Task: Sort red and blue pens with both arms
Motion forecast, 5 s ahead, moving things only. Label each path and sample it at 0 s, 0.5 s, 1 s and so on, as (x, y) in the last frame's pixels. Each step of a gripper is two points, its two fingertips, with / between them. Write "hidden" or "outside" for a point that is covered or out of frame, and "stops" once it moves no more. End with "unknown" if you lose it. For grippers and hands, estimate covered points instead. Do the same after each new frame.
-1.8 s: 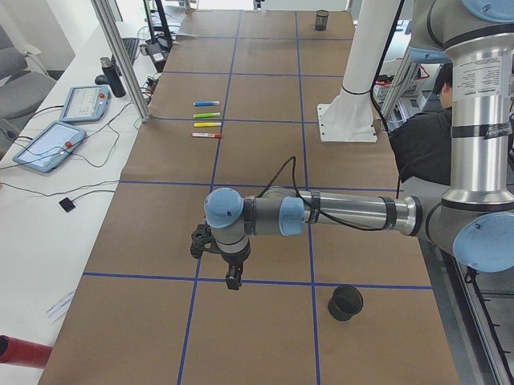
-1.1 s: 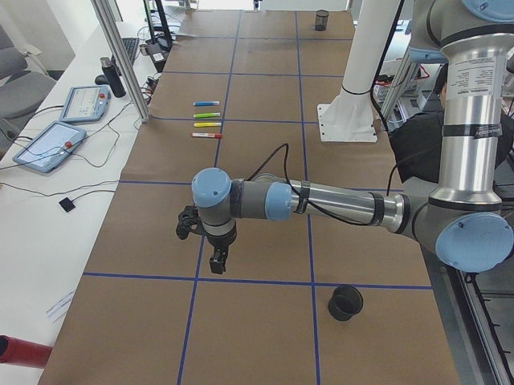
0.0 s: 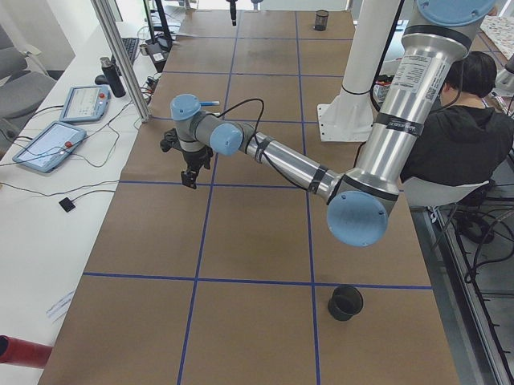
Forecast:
robot's left gripper: (194, 188)/(207, 170) (201, 153)/(210, 138) (203, 139)/(210, 124) (208, 138)/(215, 125) (210, 137)/(215, 126) (211, 138)/(215, 128) (212, 139)/(215, 132) (214, 140)/(216, 133) (215, 139)/(217, 134) (215, 138)/(216, 135) (211, 136)/(212, 134)

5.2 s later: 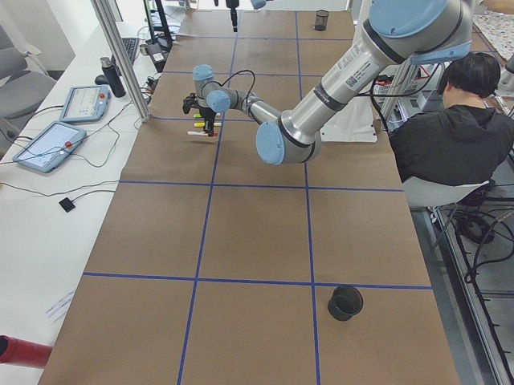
red-capped white pen: (202, 134) (194, 145) (185, 157) (181, 159) (179, 160) (179, 159) (179, 159) (179, 158) (181, 161) (183, 165) (185, 169)
robot's left gripper: (210, 138)/(211, 136) (208, 144)/(208, 142) (195, 159)/(194, 156) (192, 159)/(191, 156) (192, 160)/(191, 157) (191, 160)/(191, 157) (191, 159)/(191, 156) (192, 158)/(191, 155) (192, 157)/(192, 154) (193, 157)/(193, 154) (198, 163)/(198, 161)
robot's right gripper: (236, 32)/(236, 26) (226, 39)/(225, 33) (214, 61)/(213, 52) (209, 83)/(210, 73) (210, 99)/(212, 89) (212, 105)/(214, 96) (213, 105)/(215, 98) (214, 106)/(215, 100) (215, 105)/(215, 102) (213, 103)/(214, 101) (209, 91)/(209, 89)

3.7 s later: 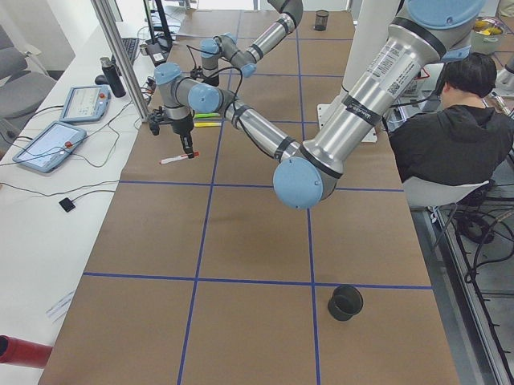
red-capped white pen: (179, 158) (181, 162) (184, 166) (186, 170) (191, 210) (207, 247) (241, 276) (275, 305) hidden hidden hidden
blue pen: hidden hidden hidden (200, 83) (201, 62) (206, 44) (214, 30) (223, 15) (235, 9) (249, 8) (255, 7)
robot's left gripper: (192, 158)/(192, 155) (192, 156)/(192, 153) (194, 158)/(194, 155) (199, 171)/(199, 168) (204, 211)/(204, 207) (209, 252)/(210, 248) (232, 292)/(233, 287) (297, 312)/(295, 306) (337, 278)/(334, 273) (348, 260)/(343, 257) (361, 265)/(356, 262)
robot's right gripper: (214, 106)/(216, 100) (215, 105)/(215, 102) (211, 100)/(212, 98) (209, 85)/(209, 83) (211, 67)/(211, 65) (214, 39)/(213, 36) (221, 17)/(220, 15) (234, 8)/(233, 6) (253, 8)/(252, 6) (262, 6)/(262, 4) (264, 7)/(264, 5)

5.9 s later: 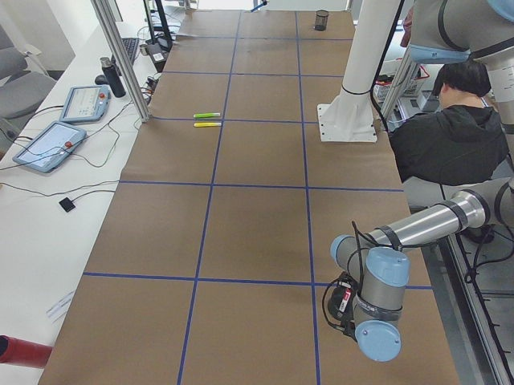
blue pen: (259, 6) (263, 3) (279, 2) (299, 1) (315, 1) (325, 2) (327, 4) (327, 7) (325, 11) (323, 16) (321, 19)
robot's left gripper: (368, 276)/(354, 272) (355, 279)/(326, 268) (305, 274)/(280, 255) (273, 263)/(251, 240) (261, 273)/(240, 249) (259, 275)/(238, 251) (256, 274)/(236, 249) (256, 274)/(236, 249) (255, 275)/(236, 250) (253, 286)/(234, 260) (243, 306)/(230, 275)
robot's right gripper: (268, 6)/(268, 5) (273, 2)/(273, 1) outside (309, 1)/outside outside outside (336, 1)/(337, 0) (336, 3)/(337, 3) (335, 4)/(337, 3) (324, 2)/outside outside

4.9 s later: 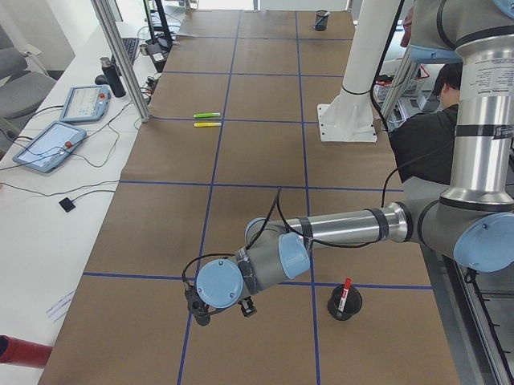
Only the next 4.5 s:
robot's left gripper: (247, 302)/(232, 272) (224, 320)/(218, 287) (207, 291)/(206, 260) (208, 273)/(207, 244) (212, 275)/(210, 246) (212, 275)/(211, 247) (213, 277)/(212, 248) stops
robot's right gripper: (307, 0)/outside outside outside (255, 3)/outside (249, 4)/outside (249, 8)/(254, 3) stops

